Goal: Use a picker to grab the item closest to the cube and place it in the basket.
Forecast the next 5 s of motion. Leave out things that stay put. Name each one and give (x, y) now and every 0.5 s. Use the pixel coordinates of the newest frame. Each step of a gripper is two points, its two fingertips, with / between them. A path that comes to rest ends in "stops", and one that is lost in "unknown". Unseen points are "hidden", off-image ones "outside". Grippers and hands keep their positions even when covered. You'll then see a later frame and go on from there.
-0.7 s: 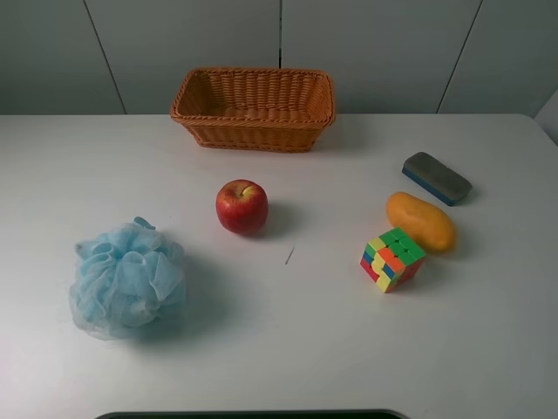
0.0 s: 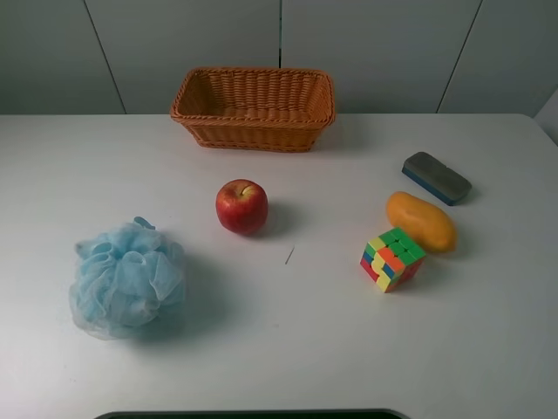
yellow-orange mango: (421, 223) (421, 223) (421, 223) (421, 223) (421, 223) (421, 223) (422, 223) (423, 223) (422, 63) (350, 70) (279, 78)
black robot gripper: outside outside outside (412, 205)/(433, 189) (403, 221)/(428, 199) (397, 231)/(425, 206) (398, 232)/(424, 209) (402, 230)/(424, 210) (397, 69)/(422, 49) (327, 77)/(352, 58) (258, 85)/(281, 68)

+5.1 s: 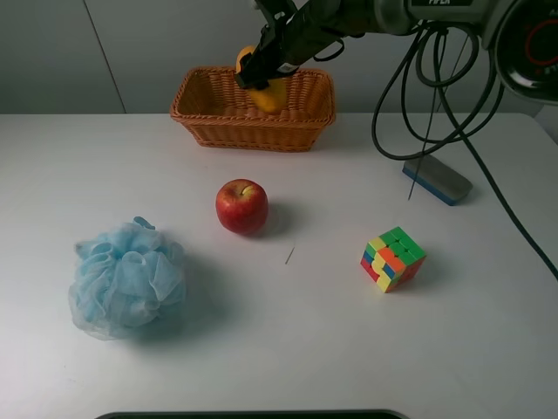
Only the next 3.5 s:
yellow-orange mango: (262, 79) (255, 101) (244, 106) (232, 109) stops
black robot gripper: (242, 86)/(264, 70) (246, 90)/(240, 79) outside outside outside outside outside outside

